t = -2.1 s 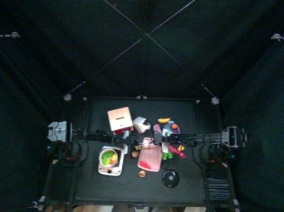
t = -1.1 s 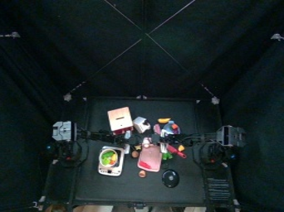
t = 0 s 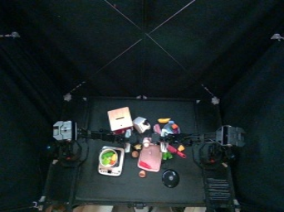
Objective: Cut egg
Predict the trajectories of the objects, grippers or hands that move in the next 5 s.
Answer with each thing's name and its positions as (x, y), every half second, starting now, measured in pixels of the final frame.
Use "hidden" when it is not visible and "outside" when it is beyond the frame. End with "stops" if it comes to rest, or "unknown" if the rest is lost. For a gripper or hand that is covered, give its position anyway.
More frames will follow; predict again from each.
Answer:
white toy egg: (146, 144) (146, 144) (146, 144) (146, 144) (146, 144) (146, 144) (146, 144) (146, 144) (146, 148) (146, 153) (146, 156)

